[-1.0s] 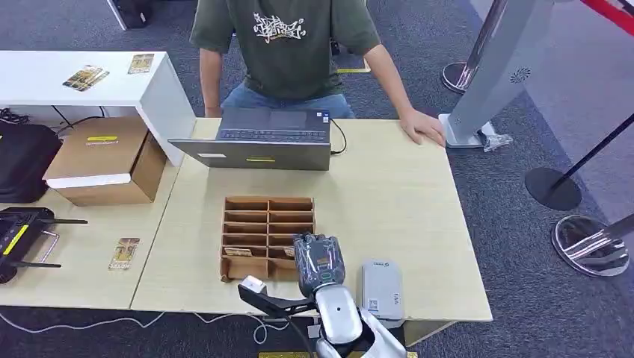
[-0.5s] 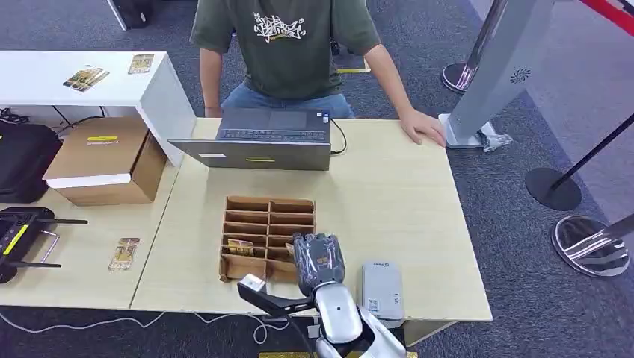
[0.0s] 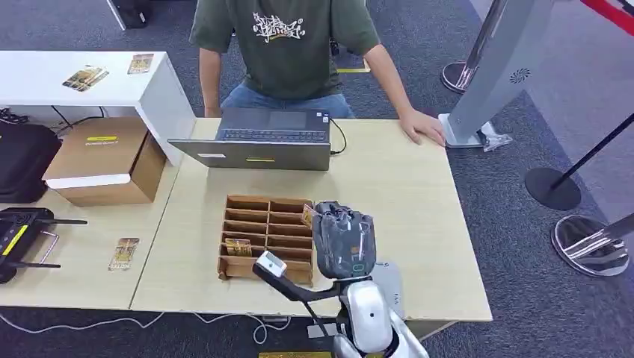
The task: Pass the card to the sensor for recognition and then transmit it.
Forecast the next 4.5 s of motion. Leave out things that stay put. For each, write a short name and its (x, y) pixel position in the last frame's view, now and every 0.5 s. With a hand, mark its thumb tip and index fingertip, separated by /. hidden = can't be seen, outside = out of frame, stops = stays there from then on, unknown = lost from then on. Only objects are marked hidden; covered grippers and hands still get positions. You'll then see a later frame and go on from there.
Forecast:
gold printed card: (315, 218) (391, 203) (458, 198) (473, 176) (458, 139) (443, 102) (369, 56) (347, 63) (339, 63) (215, 37)
robot hand: (318, 219)/(321, 211) (408, 209)/(414, 204) (479, 209)/(489, 206) (492, 187)/(502, 183) (475, 147)/(482, 141) (457, 107)/(463, 99) (377, 69)/(383, 61) (353, 70)/(358, 59) (349, 77)/(354, 58) (343, 91)/(355, 29)
human hand on the left: outside outside (301, 60)/(302, 75) (324, 64)/(323, 81) (362, 70)/(357, 92) (400, 76)/(391, 102) (366, 62)/(368, 84) (340, 56)/(344, 79) (332, 55)/(336, 74) (207, 31)/(215, 45)

